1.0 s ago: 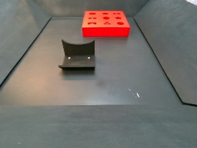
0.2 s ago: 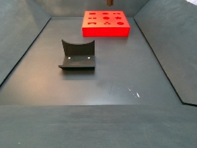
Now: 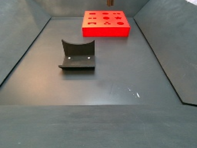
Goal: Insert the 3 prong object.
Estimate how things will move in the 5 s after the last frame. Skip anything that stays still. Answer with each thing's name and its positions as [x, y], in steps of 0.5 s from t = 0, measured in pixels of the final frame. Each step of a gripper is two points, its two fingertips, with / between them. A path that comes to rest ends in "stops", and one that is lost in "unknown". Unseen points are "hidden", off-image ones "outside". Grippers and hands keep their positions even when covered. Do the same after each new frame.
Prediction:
brown three-prong peg: [110, 2] [110, 3] [107, 3] [103, 4] [101, 4] [103, 6] [103, 6] [103, 6] [103, 7] stops

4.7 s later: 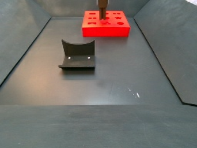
brown three-prong peg: [102, 8] [105, 7] [106, 8] [106, 9] [106, 10] [107, 11] [107, 12] [108, 13] [107, 18] [107, 22] [106, 22]
robot gripper: [98, 4]/[108, 4] [100, 3]/[111, 3] [101, 3]/[112, 3] [101, 5]/[111, 5] [101, 6]/[112, 6] [101, 7]/[112, 7] [102, 8]/[113, 8] [103, 9]/[114, 9] [102, 16]/[112, 15] [102, 19]/[112, 18] [101, 19]/[111, 19]

